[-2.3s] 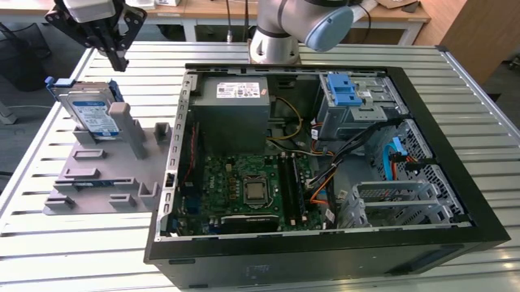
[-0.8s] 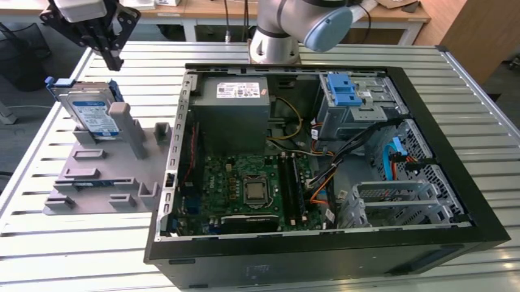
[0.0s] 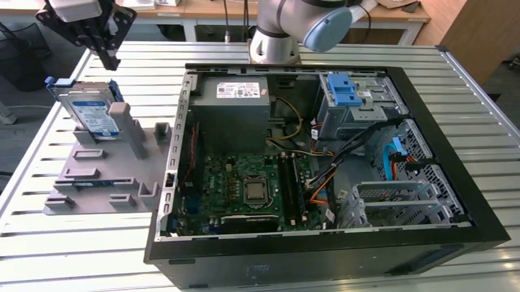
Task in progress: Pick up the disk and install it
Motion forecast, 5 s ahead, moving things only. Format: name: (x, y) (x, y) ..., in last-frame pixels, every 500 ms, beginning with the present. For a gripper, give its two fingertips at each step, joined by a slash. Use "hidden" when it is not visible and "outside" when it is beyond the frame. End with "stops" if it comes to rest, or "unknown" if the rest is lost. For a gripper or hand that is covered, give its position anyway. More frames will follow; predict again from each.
gripper: (115, 67)/(115, 67) (112, 68)/(112, 68) (109, 68)/(109, 68) (106, 68)/(105, 68) (102, 68)/(101, 68) (98, 68)/(98, 68) (95, 69)/(95, 69) (93, 70)/(93, 70) (91, 70)/(90, 70) (88, 70)/(88, 70) (85, 70)/(85, 70)

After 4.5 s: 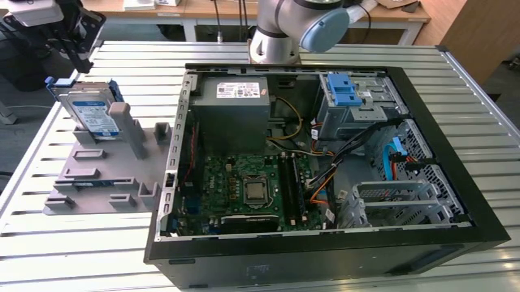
gripper: (88, 70)/(88, 70) (85, 70)/(85, 70) (82, 70)/(82, 70) (79, 70)/(79, 70) (76, 70)/(76, 70) (73, 70)/(72, 70) (69, 70)/(68, 70) (62, 69)/(62, 69) (57, 69)/(56, 69) stops

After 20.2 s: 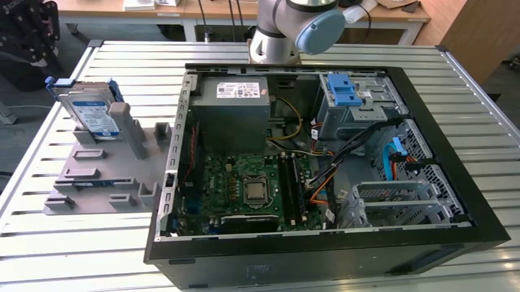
gripper: (57, 73)/(56, 74) (61, 69)/(52, 78) (63, 67)/(51, 81) (64, 67)/(52, 83) (65, 68)/(53, 84) (65, 68)/(53, 84) (66, 68)/(53, 84) (67, 68)/(54, 86) (68, 70)/(55, 89) stops

